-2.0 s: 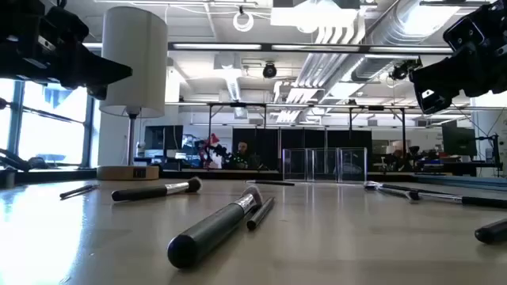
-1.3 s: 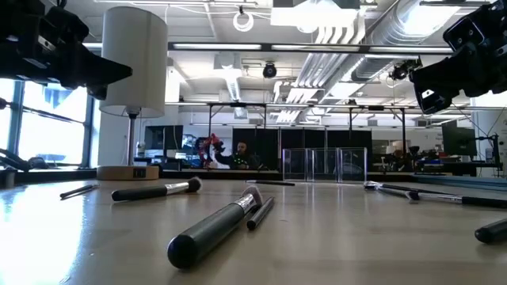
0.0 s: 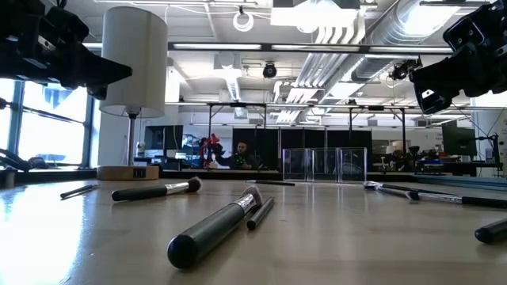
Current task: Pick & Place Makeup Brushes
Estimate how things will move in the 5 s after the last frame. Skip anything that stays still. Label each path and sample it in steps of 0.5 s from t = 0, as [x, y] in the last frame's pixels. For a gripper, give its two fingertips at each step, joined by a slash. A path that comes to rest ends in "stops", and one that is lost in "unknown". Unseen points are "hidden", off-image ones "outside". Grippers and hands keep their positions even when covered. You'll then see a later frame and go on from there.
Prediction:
thin black makeup brush: hidden hidden hidden hidden hidden hidden hidden hidden hidden [224, 134] [287, 89]
robot's left gripper: [130, 76]/[130, 76] [130, 76]/[130, 76] [141, 72]/[141, 72] [192, 63]/[192, 63] [197, 112]/[197, 112] [185, 160]/[190, 159] [178, 186]/[185, 186] [178, 194]/[182, 194] [188, 184]/[188, 184] [240, 109]/[241, 109] [296, 64]/[296, 64]

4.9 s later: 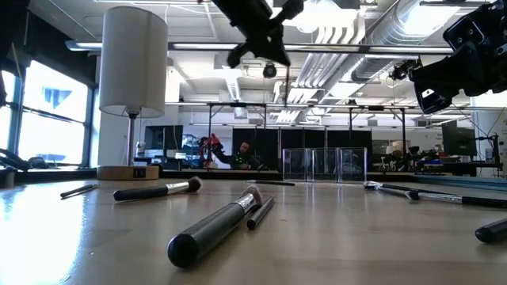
thin black makeup brush: [287, 85] [289, 104] [291, 123] [294, 141] [301, 154] stops
robot's left gripper: [289, 65]/[289, 65] [300, 92]/[300, 92] [300, 110]/[300, 110] [301, 110]/[301, 110] [298, 123]/[302, 120] [307, 89]/[308, 89] [272, 122]/[272, 121] [161, 114]/[161, 114] [151, 83]/[151, 83] [144, 75]/[144, 75] [144, 76]/[144, 76]
robot's right gripper: [411, 76]/[411, 76] [411, 76]/[411, 76] [411, 76]/[411, 76] [411, 76]/[411, 76] [411, 76]/[411, 76] [411, 76]/[411, 76] [410, 73]/[410, 73] [397, 72]/[397, 72] [353, 96]/[353, 96] [356, 158]/[361, 158] [365, 177]/[371, 176]

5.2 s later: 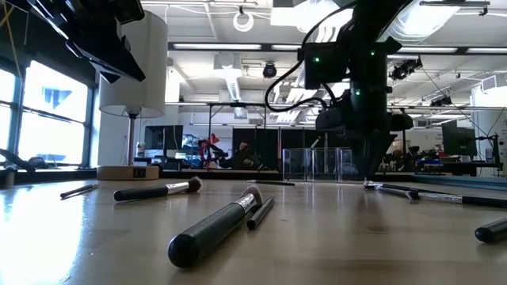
thin black makeup brush: [406, 188] [406, 188] [407, 188] [403, 188] [402, 184] [394, 165] [369, 129] [356, 115] [352, 130] [350, 144] [349, 159]
thin black makeup brush: [389, 191] [389, 191] [389, 191] [379, 191] [370, 191] [367, 190] [363, 190] stops
robot's left gripper: [144, 76]/[144, 76] [144, 76]/[144, 76] [144, 76]/[144, 76] [144, 76]/[144, 76] [144, 76]/[144, 76] [145, 76]/[145, 76] [154, 76]/[154, 76] [161, 77]/[161, 77] [163, 76]/[163, 76] [161, 76]/[161, 76] [162, 80]/[162, 80]
robot's right gripper: [365, 177]/[371, 176] [366, 178]/[372, 177] [363, 179]/[369, 179] [361, 190]/[367, 189] [359, 189]/[360, 189] [359, 164]/[359, 164] [367, 127]/[367, 127] [350, 74]/[350, 74] [345, 106]/[346, 106] [341, 112]/[344, 115] [335, 79]/[337, 82]

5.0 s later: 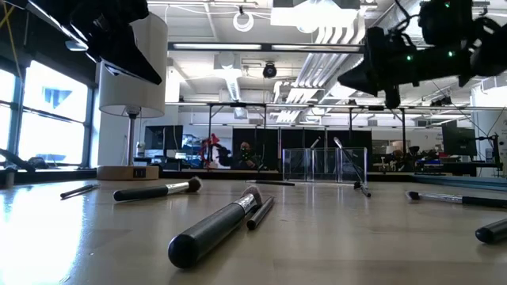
thin black makeup brush: [363, 190] [363, 190] [363, 190] [363, 190] [367, 190] [371, 173] [339, 112] [334, 115] [329, 118] [323, 133] [318, 154]
robot's left gripper: [162, 80]/[162, 80] [157, 87]/[157, 86] [138, 97]/[138, 96] [136, 98]/[136, 98] [136, 98]/[136, 98] [139, 97]/[139, 97] [163, 80]/[163, 80] [170, 73]/[170, 73] [170, 73]/[170, 73] [169, 84]/[172, 79] [181, 71]/[184, 66]
robot's right gripper: [335, 79]/[337, 82] [317, 91]/[317, 91] [317, 131]/[317, 131] [353, 178]/[367, 176] [361, 199]/[373, 199] [340, 166]/[340, 166] [307, 75]/[307, 75] [319, 92]/[319, 92] [318, 106]/[319, 107] [316, 84]/[319, 89] [363, 116]/[363, 116]

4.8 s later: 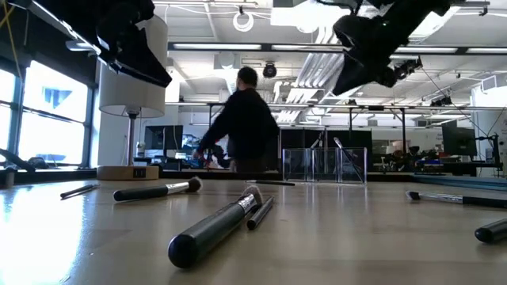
thick angled makeup brush: [215, 226] [215, 226] [215, 226] [215, 226] [214, 227] [207, 227] [206, 228] [205, 229] [204, 228] [204, 228] [212, 212]
thin black makeup brush: [261, 213] [261, 213] [261, 213] [261, 213] [261, 213] [263, 211] [263, 211] [263, 211] [264, 211] [289, 208] [332, 206]
robot's left gripper: [169, 83]/[172, 79] [205, 65]/[214, 58] [228, 103]/[256, 90] [224, 181]/[261, 173] [232, 188]/[269, 181] [229, 218]/[269, 212] [223, 215]/[263, 210] [199, 193]/[237, 191] [216, 191]/[255, 186] [211, 199]/[249, 196] [223, 210]/[246, 209]
robot's right gripper: [334, 95]/[335, 96] [403, 144]/[403, 144] [454, 165]/[454, 165] [458, 164]/[457, 164] [457, 164]/[457, 164] [454, 164]/[453, 164] [451, 164]/[450, 163] [448, 163]/[448, 163] [444, 162]/[444, 162] stops

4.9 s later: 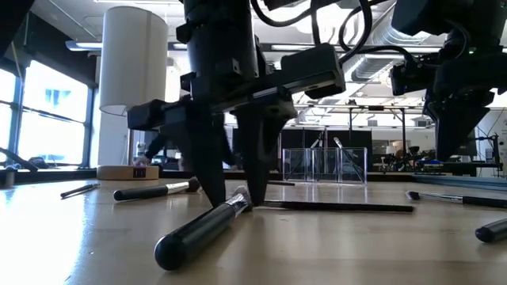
thick angled makeup brush: [204, 228] [244, 150] [265, 104] [283, 102] [296, 110] [300, 121] hidden hidden [301, 156] stops
thin black makeup brush: [330, 206] [343, 206] [348, 207] stops
robot's left gripper: [220, 211]/[254, 208] [237, 184]/[239, 184] [273, 75]/[273, 75] [292, 112]/[292, 112] [297, 83]/[297, 83] [308, 102]/[308, 102] [308, 118]/[308, 118] [310, 125]/[311, 125] [304, 111]/[307, 110] [304, 71]/[305, 70] [281, 62]/[281, 62]
robot's right gripper: [442, 162]/[442, 162] [435, 160]/[435, 160] [464, 161]/[464, 161] [449, 159]/[449, 159] [400, 154]/[400, 154] [379, 150]/[379, 150] [377, 149]/[377, 149] [377, 149]/[377, 149] [379, 149]/[379, 149] [393, 148]/[393, 148] [395, 146]/[395, 146]

